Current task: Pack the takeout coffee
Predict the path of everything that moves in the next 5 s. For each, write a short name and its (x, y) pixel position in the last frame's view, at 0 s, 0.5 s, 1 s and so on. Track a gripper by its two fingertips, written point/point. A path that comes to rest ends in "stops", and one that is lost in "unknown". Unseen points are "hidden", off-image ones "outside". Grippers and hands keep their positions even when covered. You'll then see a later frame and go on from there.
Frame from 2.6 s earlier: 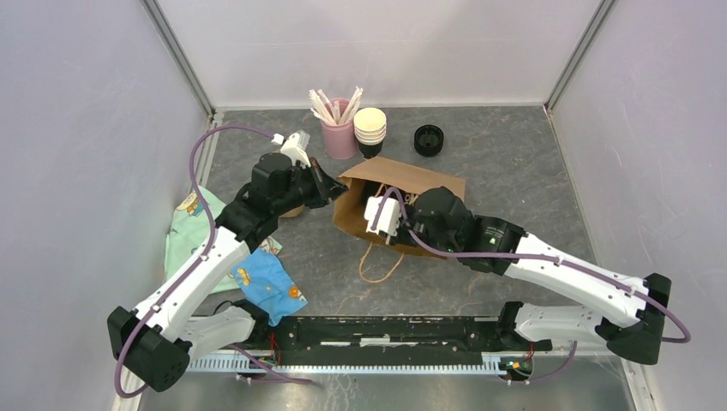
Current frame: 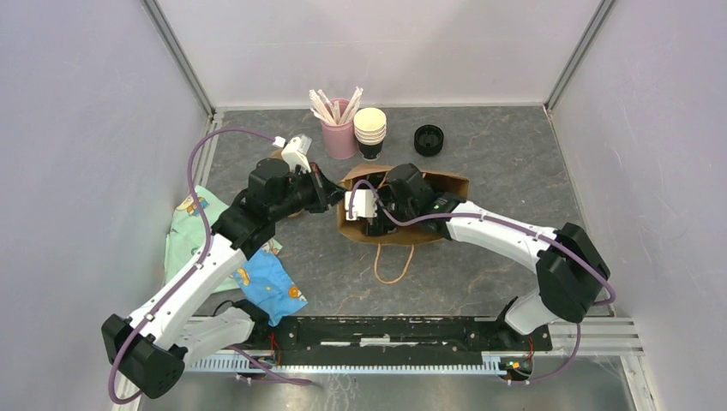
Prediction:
robot's left gripper: (350, 192)/(350, 192) (349, 193)/(349, 193) (348, 194)/(348, 194) (348, 195)/(348, 195) (352, 195)/(352, 195) (349, 193)/(349, 193) (346, 192)/(346, 192) (341, 191)/(341, 191) (343, 192)/(343, 192) (338, 188)/(340, 188) (340, 178)/(340, 178)
robot's right gripper: (373, 218)/(374, 185) (371, 208)/(372, 185) (373, 204)/(374, 191) (375, 217)/(379, 185) (367, 215)/(365, 183) (366, 205)/(364, 188) (364, 203)/(364, 193) (365, 207)/(366, 201) (366, 212)/(369, 179) (362, 210)/(365, 177) (360, 209)/(364, 176)

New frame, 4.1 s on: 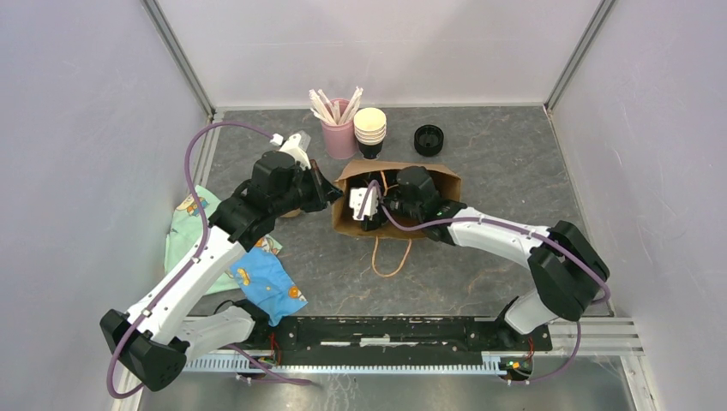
robot's left gripper: (343, 193)/(343, 193) (336, 189)/(342, 188) (340, 178)/(340, 178) (343, 190)/(343, 190) (343, 190)/(343, 190) (344, 191)/(344, 191) (345, 194)/(345, 194) (346, 194)/(346, 194) (362, 201)/(362, 201) (357, 204)/(357, 204) (355, 203)/(355, 203)
robot's right gripper: (362, 208)/(365, 175) (361, 209)/(365, 177) (360, 209)/(364, 176) (361, 209)/(360, 176) (366, 211)/(362, 181) (369, 208)/(362, 178) (365, 212)/(355, 181) (367, 212)/(361, 180) (374, 220)/(368, 187) (370, 224)/(364, 191) (364, 220)/(369, 187)

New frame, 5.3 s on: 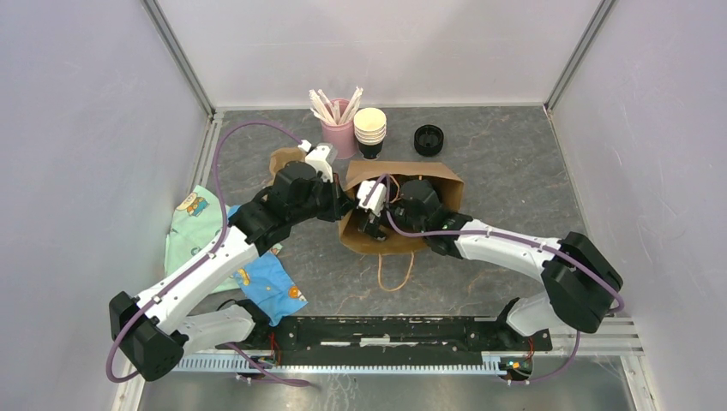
brown paper bag: (400, 207) (397, 200) (394, 194) (391, 191) (389, 188) (387, 189) (385, 191) (390, 194) (394, 195) stops
robot's left gripper: (354, 203)/(354, 203) (356, 203)/(356, 203) (349, 197)/(349, 197) (349, 193)/(349, 193) (345, 193)/(345, 193) (341, 196)/(341, 196) (339, 196)/(339, 196) (345, 197)/(345, 197) stops
robot's right gripper: (362, 222)/(374, 191) (358, 211)/(380, 191) (356, 200)/(380, 183) (357, 198)/(380, 182) (349, 197)/(373, 181) (361, 194)/(382, 178) (367, 220)/(366, 185) (367, 223)/(362, 201) (361, 216)/(354, 189) (355, 212)/(348, 181) (360, 214)/(355, 182)

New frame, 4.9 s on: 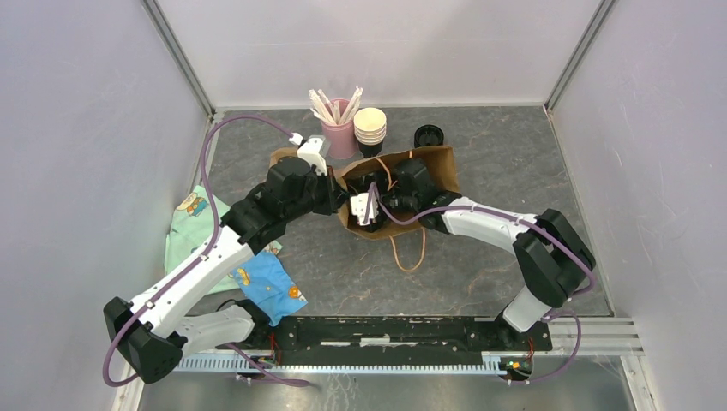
brown paper bag: (398, 192) (397, 192) (395, 192) (391, 191) (393, 193) (394, 194) (389, 191) stops
robot's right gripper: (360, 212)/(356, 181) (354, 217)/(347, 185) (350, 211)/(346, 185) (353, 197)/(353, 187) (354, 211)/(351, 179) (349, 210)/(345, 179) (348, 206)/(345, 175) (344, 199)/(342, 178) (350, 197)/(349, 181) (366, 214)/(358, 184) (363, 204)/(352, 174)

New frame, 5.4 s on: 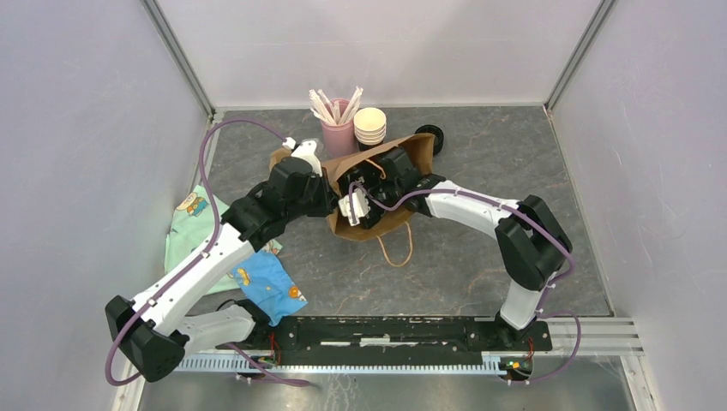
brown paper bag: (381, 186) (389, 194) (398, 205) (401, 212) (400, 210) (398, 208) (398, 205) (400, 201) (401, 192) stops
black lidded coffee cup: (360, 183) (366, 187) (373, 194) (375, 197) (372, 197) (369, 197) (368, 199) (368, 200) (371, 194) stops
robot's left gripper: (341, 199)/(341, 199) (347, 197)/(347, 197) (358, 206)/(358, 206) (356, 205)/(356, 205) (352, 200)/(352, 200) (349, 199)/(349, 199) (346, 198)/(346, 198) (347, 192)/(347, 192) (345, 186)/(345, 186) (345, 185)/(345, 185) (350, 192)/(350, 192)
robot's right gripper: (359, 209)/(348, 179) (366, 207)/(357, 177) (373, 222)/(362, 192) (358, 222)/(351, 192) (356, 213)/(352, 191) (360, 212)/(357, 190) (368, 217)/(365, 194) (367, 217)/(368, 191) (363, 209)/(369, 182) (368, 191)/(370, 187) (370, 199)/(373, 179)

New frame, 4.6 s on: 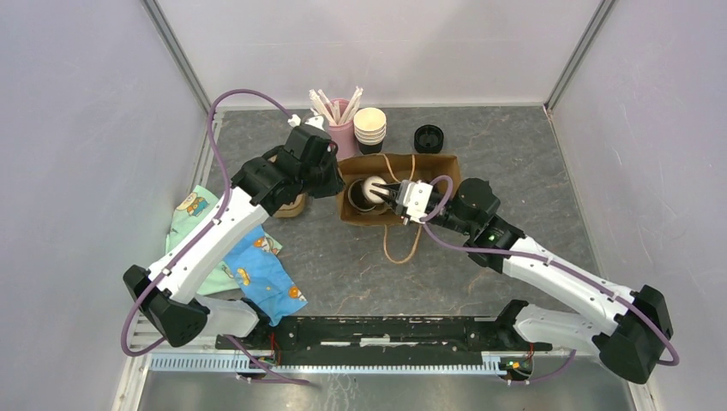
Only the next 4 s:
robot's left gripper: (344, 185)/(344, 185) (352, 193)/(352, 193) (356, 198)/(356, 198) (358, 199)/(358, 199) (351, 199)/(351, 199) (350, 201)/(350, 201) (351, 198)/(351, 198) (357, 196)/(357, 196) (359, 198)/(359, 198)
robot's right gripper: (369, 191)/(370, 186) (372, 201)/(373, 179) (378, 211)/(374, 182) (385, 211)/(380, 179) (386, 198)/(380, 169) (383, 191)/(379, 168) (380, 183)/(378, 171) (382, 188)/(382, 184) (383, 204)/(382, 179)

